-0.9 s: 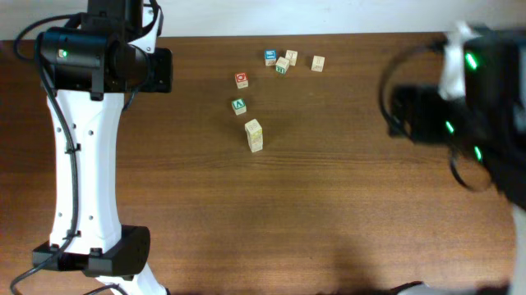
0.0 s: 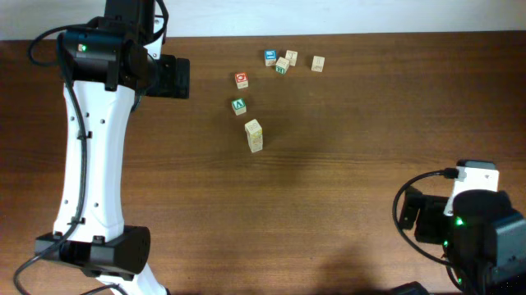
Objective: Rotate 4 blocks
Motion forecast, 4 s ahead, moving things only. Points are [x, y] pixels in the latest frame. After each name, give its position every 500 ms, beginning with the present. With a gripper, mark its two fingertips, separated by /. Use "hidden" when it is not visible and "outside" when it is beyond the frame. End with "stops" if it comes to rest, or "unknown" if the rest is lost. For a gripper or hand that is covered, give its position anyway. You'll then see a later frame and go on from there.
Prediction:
robot's left gripper: [130, 81]/[180, 83] [130, 81]/[180, 84] [130, 81]/[180, 84] [130, 81]/[180, 84] [92, 79]/[149, 81] [105, 178]/[155, 176] [114, 188]/[162, 187] stops
robot's right gripper: [406, 187]/[463, 193] [393, 177]/[437, 185] [382, 178]/[425, 180] stops

